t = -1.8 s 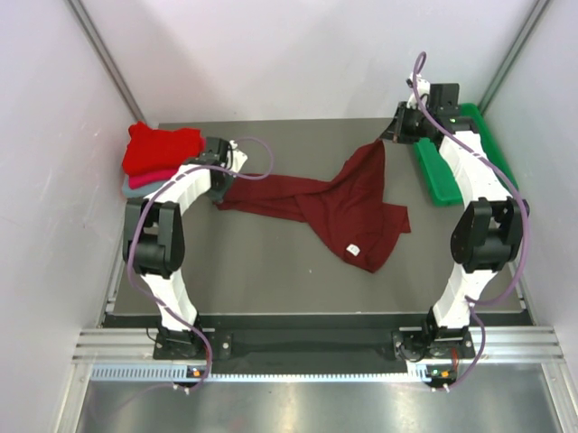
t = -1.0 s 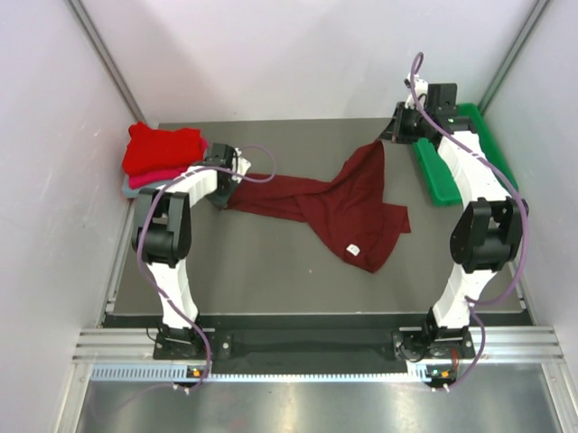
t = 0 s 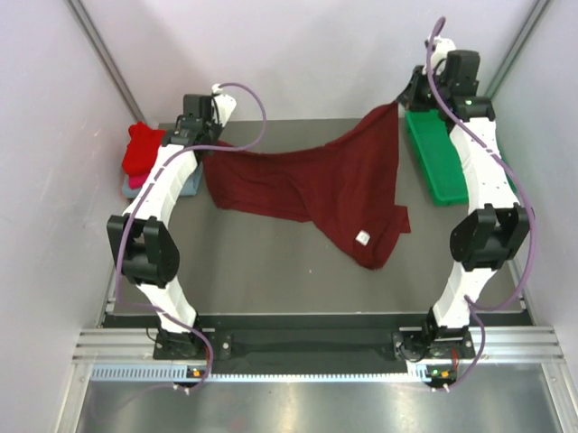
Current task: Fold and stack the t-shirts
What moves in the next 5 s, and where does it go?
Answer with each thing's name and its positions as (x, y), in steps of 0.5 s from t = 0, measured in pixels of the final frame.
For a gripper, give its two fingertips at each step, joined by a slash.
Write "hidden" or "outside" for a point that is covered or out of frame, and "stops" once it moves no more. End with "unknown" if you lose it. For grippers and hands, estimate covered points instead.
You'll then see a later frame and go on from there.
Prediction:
dark red t-shirt: (323, 183) (323, 154) (312, 147) (346, 211) (329, 224) (308, 230) (306, 194) (319, 175) (345, 170) (338, 197) (309, 198)
robot's left gripper: (201, 142)/(201, 142) (184, 107)/(184, 107) (127, 99)/(127, 99) (87, 118)/(87, 118) (199, 144)/(199, 144) (217, 158)/(217, 158) (209, 132)/(209, 132) (198, 79)/(198, 79) (161, 71)/(161, 71) (127, 66)/(127, 66) (184, 105)/(184, 105)
robot's right gripper: (399, 100)/(399, 100) (445, 59)/(445, 59) (500, 70)/(500, 70) outside (502, 66)/(502, 66) (426, 132)/(426, 132) (411, 82)/(411, 82) (464, 36)/(464, 36) (529, 96)/(529, 96) outside (520, 103)/(520, 103)

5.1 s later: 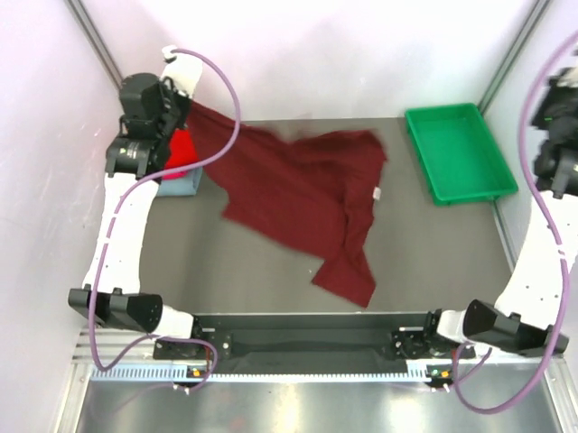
dark red t-shirt: (303, 196) (256, 192) (268, 197) (328, 225) (333, 277) (316, 256) (318, 257) (317, 257) (317, 254) (325, 236) (330, 211)
robot's left gripper: (176, 99)/(176, 99) (174, 124)/(174, 124) (292, 151)/(292, 151) (313, 135)/(313, 135) (272, 212)/(272, 212) (228, 162)/(228, 162) (238, 203)/(238, 203) (228, 205)/(228, 205) (225, 196)/(225, 196) (226, 185)/(226, 185) (226, 188)/(226, 188)
robot's right gripper: (550, 96)/(550, 96) (502, 121)/(524, 119) (442, 171)/(465, 180) (445, 162)/(468, 171) (438, 165)/(459, 173) (423, 176)/(445, 177) (372, 221)/(386, 203) (296, 250)/(299, 228) (290, 271)/(296, 256) (302, 240)/(314, 235) (312, 199)/(327, 186)

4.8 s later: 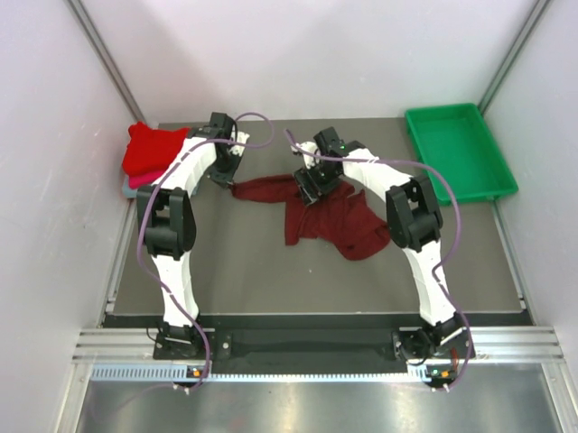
dark red t-shirt: (331, 212) (330, 208) (327, 205) (326, 204) (326, 204) (328, 202) (332, 200) (344, 180) (366, 152) (380, 161) (353, 206)
robot's left gripper: (226, 188)/(226, 188) (226, 187)/(226, 187) (226, 194)/(226, 194) (226, 191)/(226, 191) (226, 191)/(226, 191) (226, 191)/(226, 191) (222, 182)/(222, 182) (214, 105)/(214, 105) (189, 71)/(189, 71) (163, 50)/(163, 50) (203, 94)/(203, 94)
robot's right gripper: (307, 204)/(322, 194) (321, 205)/(333, 186) (289, 236)/(294, 218) (282, 236)/(287, 219) (284, 239)/(288, 224) (289, 228)/(291, 221) (320, 195)/(320, 195) (395, 104)/(395, 104) (553, 69)/(553, 69) outside (520, 87)/(520, 87)

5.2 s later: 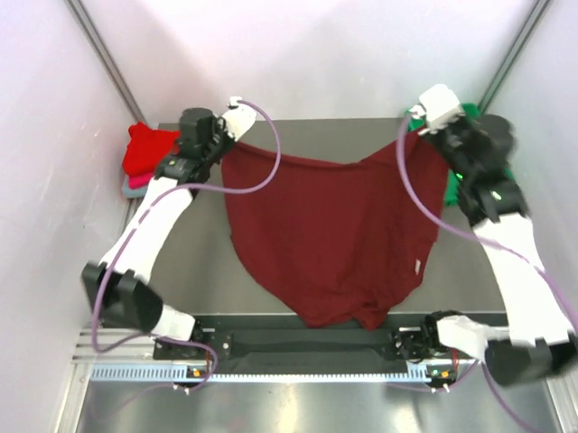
dark red t-shirt: (340, 226) (324, 212) (324, 199) (322, 192) (326, 193) (355, 196) (373, 196) (338, 197) (319, 195) (316, 190) (311, 190)
robot's left gripper: (218, 137)/(218, 137) (227, 127)/(227, 127) (223, 100)/(223, 100) (221, 108)/(221, 108) (200, 151)/(200, 151) (163, 99)/(163, 99) (158, 88)/(158, 88) (213, 143)/(213, 143) (219, 125)/(219, 125) (215, 121)/(215, 121) (221, 106)/(221, 106)
robot's right gripper: (442, 117)/(442, 117) (394, 91)/(394, 91) (394, 69)/(394, 69) (390, 79)/(390, 79) (441, 127)/(441, 127) outside outside (475, 86)/(475, 86) (417, 81)/(417, 81) (413, 85)/(413, 85) (400, 96)/(400, 96)

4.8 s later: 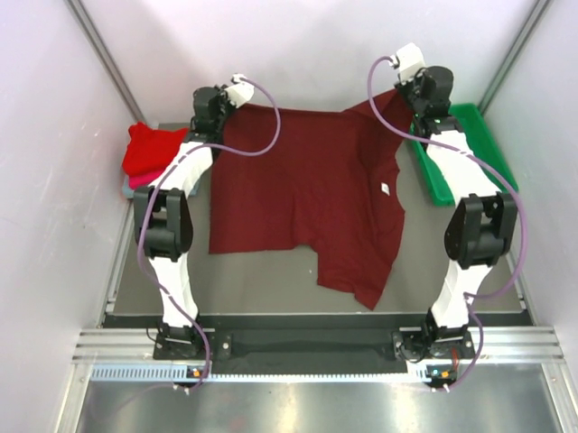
dark red t-shirt: (312, 187) (310, 193) (308, 191) (307, 190) (308, 194) (307, 203) (306, 213) stops
robot's left gripper: (215, 98)/(215, 98) (220, 108)/(220, 108) (208, 108)/(208, 108) (207, 109)/(207, 109) (204, 123)/(204, 123) (206, 145)/(206, 145) (208, 171)/(208, 171) (207, 178)/(207, 178) (201, 170)/(208, 174) (243, 173)/(251, 175) (256, 183)/(263, 183)
robot's right gripper: (412, 84)/(412, 84) (387, 93)/(387, 93) (389, 92)/(389, 92) (387, 92)/(387, 92) (395, 107)/(395, 107) (397, 134)/(397, 134) (393, 157)/(393, 157) (380, 184)/(380, 184) (381, 189)/(381, 189) (373, 188)/(383, 178) (323, 203)/(327, 194)

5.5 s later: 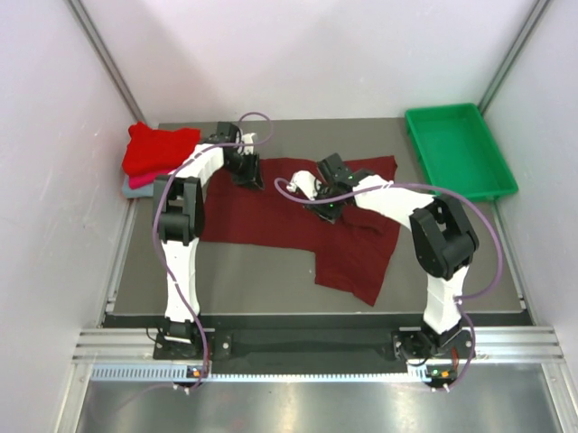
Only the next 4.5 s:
robot's right gripper: (323, 219)/(326, 211) (342, 213)/(346, 207) (351, 200)/(355, 194) (353, 199)/(353, 199) (338, 194)/(339, 193) (341, 203)/(345, 199) (382, 197)/(386, 196) (384, 202)/(387, 203) stops

